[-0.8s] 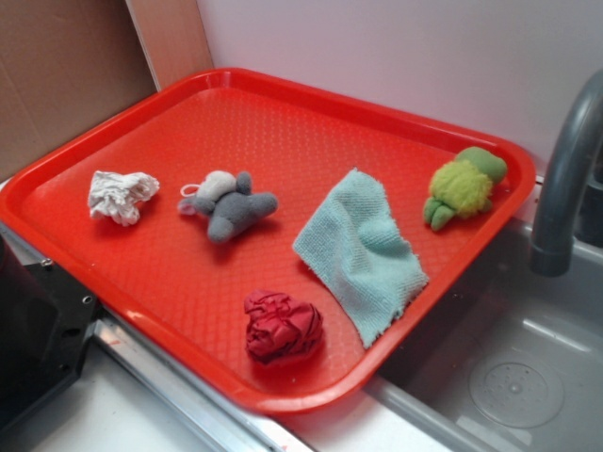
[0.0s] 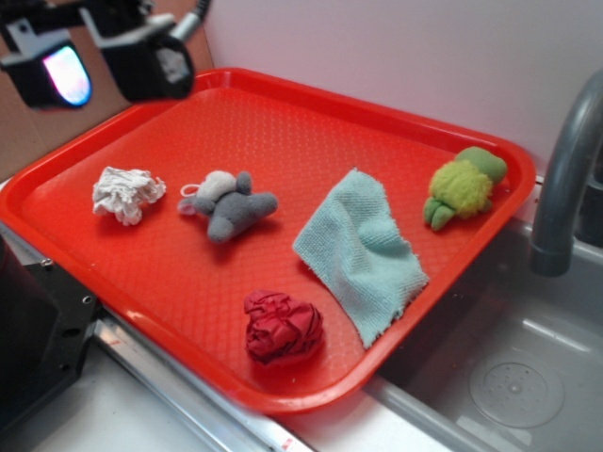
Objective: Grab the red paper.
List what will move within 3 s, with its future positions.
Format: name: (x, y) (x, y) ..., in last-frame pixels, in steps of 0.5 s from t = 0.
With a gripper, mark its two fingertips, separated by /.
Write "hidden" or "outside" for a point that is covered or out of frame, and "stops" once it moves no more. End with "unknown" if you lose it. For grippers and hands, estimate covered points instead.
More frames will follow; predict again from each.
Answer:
crumpled red paper: (284, 328) (284, 328) (284, 328) (285, 328) (288, 328) (237, 224) (186, 120)
robot's right gripper: (94, 113)/(174, 105) (118, 143)/(204, 130) (188, 218)/(268, 227) (249, 305)/(326, 331) (285, 339)/(354, 361) (284, 281)/(336, 303) (151, 46)/(187, 35)

